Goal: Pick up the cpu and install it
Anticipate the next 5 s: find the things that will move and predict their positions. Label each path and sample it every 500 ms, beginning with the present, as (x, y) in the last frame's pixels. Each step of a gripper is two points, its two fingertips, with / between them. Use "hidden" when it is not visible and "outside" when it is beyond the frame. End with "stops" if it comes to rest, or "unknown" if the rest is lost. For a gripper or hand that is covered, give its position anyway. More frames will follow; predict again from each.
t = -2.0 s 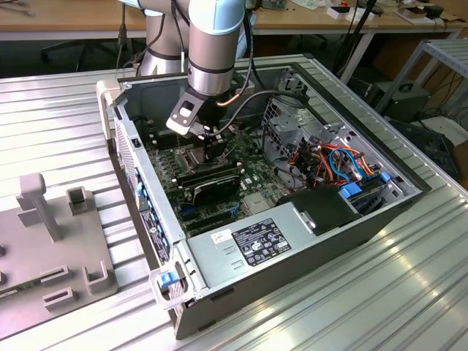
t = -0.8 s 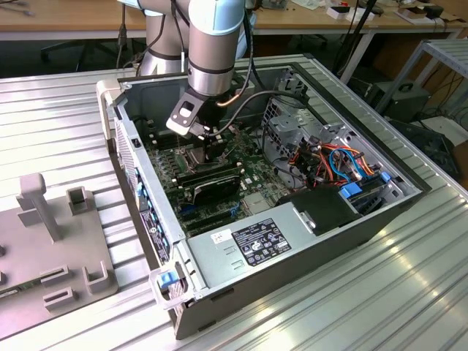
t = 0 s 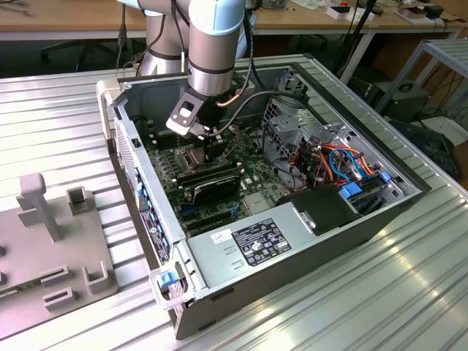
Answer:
gripper: (208, 161)/(200, 147) (208, 161)/(200, 147) (208, 161)/(200, 147) (208, 161)/(200, 147) (208, 161)/(200, 147) (210, 162)/(199, 144) (210, 162)/(199, 144) (210, 159)/(199, 141) (211, 156)/(200, 138) stops

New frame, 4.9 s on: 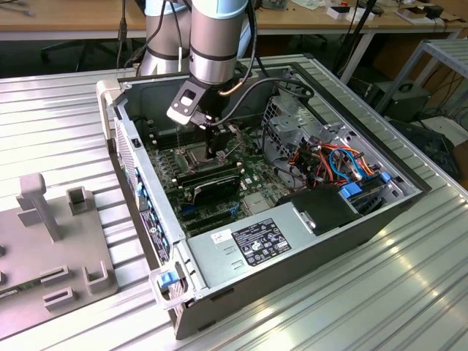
gripper: (211, 155)/(200, 137) (211, 155)/(200, 137) (211, 155)/(200, 137) (211, 155)/(200, 137) (208, 152)/(202, 142) (206, 150)/(204, 145) (205, 147)/(205, 147) (205, 148)/(205, 147) (205, 150)/(204, 149) stops

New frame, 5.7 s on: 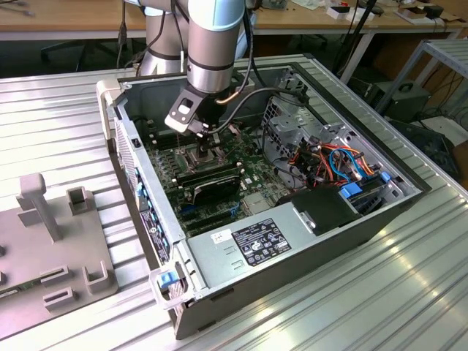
gripper: (203, 153)/(203, 153) (203, 153)/(203, 153) (203, 153)/(203, 153) (203, 153)/(203, 153) (203, 153)/(203, 153) (203, 152)/(203, 152) (203, 150)/(203, 150) (204, 146)/(204, 146) (205, 140)/(205, 140) stops

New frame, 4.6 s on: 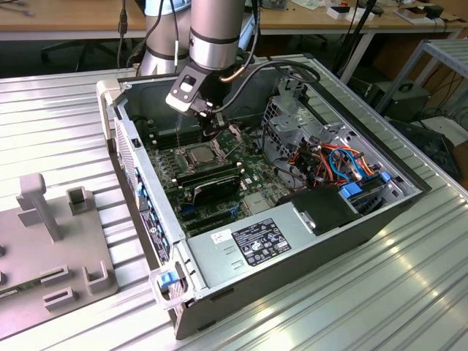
gripper: (206, 139)/(205, 139) (206, 139)/(206, 138) (206, 137)/(206, 137) (206, 136)/(206, 136) (206, 136)/(206, 135) (206, 135)/(206, 135) (207, 132)/(207, 132) stops

